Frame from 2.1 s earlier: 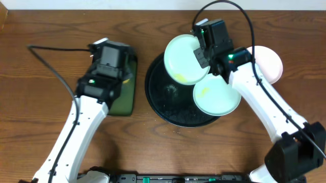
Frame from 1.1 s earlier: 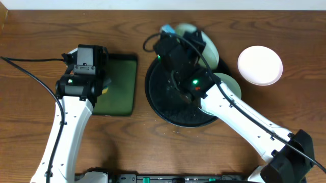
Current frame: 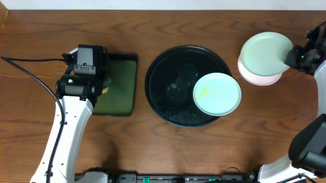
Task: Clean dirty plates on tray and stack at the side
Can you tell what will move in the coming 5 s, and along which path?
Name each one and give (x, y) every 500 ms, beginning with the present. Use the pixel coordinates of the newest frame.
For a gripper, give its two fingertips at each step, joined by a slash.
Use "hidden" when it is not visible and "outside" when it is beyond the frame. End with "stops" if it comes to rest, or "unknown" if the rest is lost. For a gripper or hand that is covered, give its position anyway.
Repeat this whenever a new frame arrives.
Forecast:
light green plate: (267, 54) (262, 65) stops
light green plate: (217, 94) (217, 94) (217, 94) (217, 94) (213, 91) (204, 85) (195, 79) (186, 86) stops
green and yellow sponge: (100, 81) (101, 81) (101, 81) (102, 82) (102, 82) (102, 82) (102, 82) (103, 82) (104, 83) (105, 82) (113, 83)
robot's left gripper: (94, 72)/(96, 72) (95, 73)/(96, 72) (95, 73)/(96, 72) (95, 74)/(96, 73) (95, 74)/(97, 73) (95, 74)/(97, 73) (95, 74)/(97, 73) (96, 75)/(98, 74) (98, 76)/(99, 75) (99, 75)/(100, 74) (114, 75)/(115, 75)
robot's right gripper: (293, 59)/(293, 59) (279, 64)/(297, 73) (271, 62)/(287, 71) (235, 89)/(250, 96) (233, 104)/(241, 108) (236, 105)/(236, 105) (220, 80)/(220, 80) (207, 87)/(207, 87) (203, 83)/(209, 84) (206, 83)/(206, 83) (206, 83)/(206, 83)

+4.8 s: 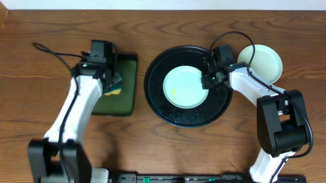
green and yellow sponge: (112, 82) (115, 84) (115, 78) (151, 71) (180, 82) (186, 88) (181, 85) (184, 83) (170, 80) (146, 75) (122, 81)
robot's left gripper: (109, 74)/(110, 73) (114, 79)/(115, 78) (113, 71)/(115, 70) (150, 62)/(151, 61) (186, 77)/(188, 77) (185, 86)/(187, 86) (169, 79)/(171, 78) (187, 78)/(188, 77) (168, 83)/(169, 83) (149, 66)/(151, 66) (115, 74)/(116, 73)

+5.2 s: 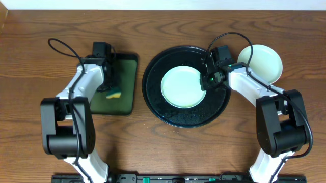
light green plate: (183, 87) (185, 87) (197, 63) (200, 52) (209, 53) (236, 52) (258, 58) (263, 63) stops
robot's left gripper: (110, 80)/(114, 78) (97, 69)/(110, 63) (92, 66)/(111, 57) stops
robot's right gripper: (204, 84)/(204, 84) (207, 84)/(207, 84) (215, 51)/(215, 51) (207, 37)/(207, 37) (208, 40)/(208, 40) (244, 50)/(244, 50) (296, 58)/(296, 58) (279, 65)/(291, 72) (278, 61)/(298, 71) (238, 104)/(263, 113) (238, 104)/(263, 113)

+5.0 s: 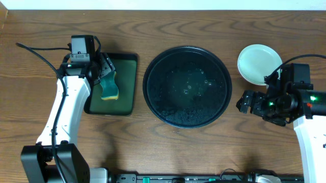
robot's left gripper: (92, 66)/(111, 57) (92, 66)/(111, 57) (92, 66)/(111, 57) (92, 66)/(111, 57) (92, 66)/(111, 57) (92, 66)/(111, 57) (92, 66)/(111, 57) (92, 66)/(110, 57) (77, 68)/(98, 58) (94, 103)/(115, 102) (91, 99)/(113, 99)
robot's right gripper: (238, 104)/(263, 114) (232, 105)/(256, 105) (230, 111)/(255, 104) (231, 107)/(257, 101) (239, 105)/(266, 103) (240, 105)/(268, 103) stops

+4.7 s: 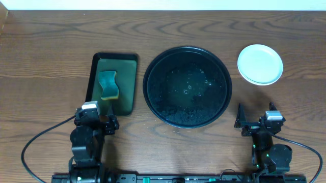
robot's left gripper: (93, 103)/(114, 102) (88, 99)/(111, 99) (88, 98)/(111, 98) (94, 100)/(117, 102) (90, 101)/(113, 101) stops

